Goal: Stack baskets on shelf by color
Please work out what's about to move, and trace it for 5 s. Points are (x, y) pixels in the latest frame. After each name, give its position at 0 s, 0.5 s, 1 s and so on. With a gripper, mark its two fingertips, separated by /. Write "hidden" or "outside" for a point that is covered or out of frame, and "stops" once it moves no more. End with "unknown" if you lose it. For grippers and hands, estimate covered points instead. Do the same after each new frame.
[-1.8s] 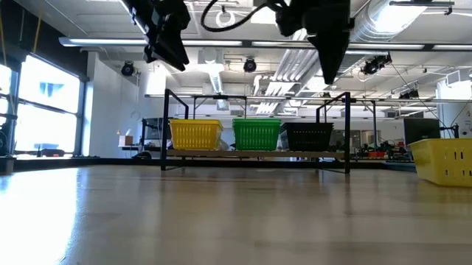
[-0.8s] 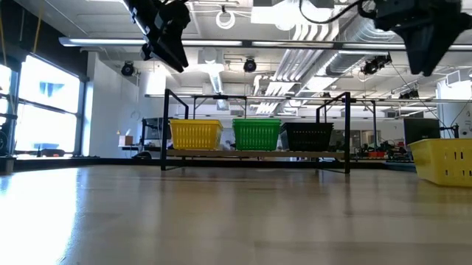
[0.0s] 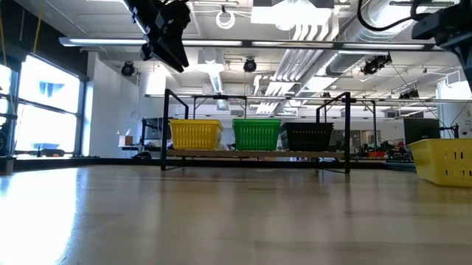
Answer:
yellow plastic basket: (468, 163) (468, 163) (468, 163) (435, 139) (374, 110) (297, 85) (260, 69) (245, 66) (230, 58) (229, 63) (229, 66)
robot's left gripper: (183, 71)/(187, 67) (183, 71)/(187, 66) (184, 70)/(188, 66) (202, 50)/(205, 43) (217, 16)/(218, 6) (212, 5)/outside (206, 13)/(203, 5) (209, 18)/(205, 13) (219, 31)/(215, 30) (221, 60)/(218, 64) (220, 65)/(220, 66)
robot's right gripper: outside outside outside outside (408, 108)/(408, 108) (325, 85)/(325, 85) (288, 69)/(288, 69) (273, 69)/(273, 69) (258, 62)/(258, 62) stops

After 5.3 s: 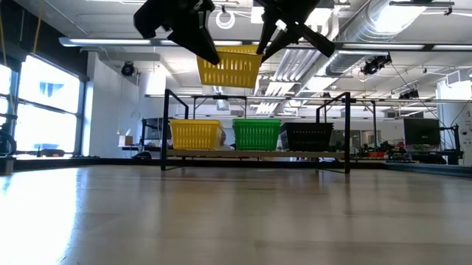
yellow plastic basket: (229, 66) (226, 79) (220, 88) (211, 94) (204, 102) (201, 109) (199, 115) (196, 124) (194, 132) stops
robot's left gripper: (220, 65)/(220, 65) (213, 71)/(213, 71) (210, 74)/(210, 74) (202, 78)/(202, 78) (195, 93)/(195, 93) (190, 100)/(190, 100) (190, 106)/(190, 106) (188, 110)/(188, 110) (189, 104)/(187, 106) (205, 92)/(205, 93) (207, 41)/(208, 39)
robot's right gripper: (255, 61)/(255, 61) (252, 57)/(263, 64) (267, 34)/(277, 42) (283, 35)/(292, 40) (287, 44)/(295, 49) stops

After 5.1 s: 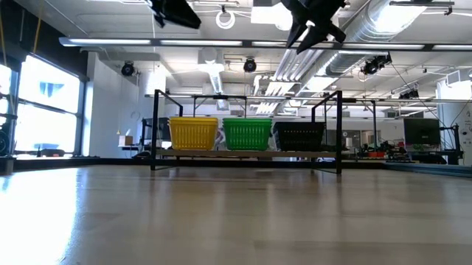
robot's left gripper: (201, 28)/(202, 25) (164, 13)/(163, 7) (138, 32)/(136, 26) (135, 56)/(133, 51) (135, 77)/(134, 72) (135, 83)/(134, 78) stops
robot's right gripper: (287, 48)/(295, 52) (280, 37)/(288, 44) (273, 14)/(280, 23) outside (359, 17)/(363, 25) (355, 61)/(357, 68) (360, 85)/(359, 93) (362, 90)/(361, 97) stops

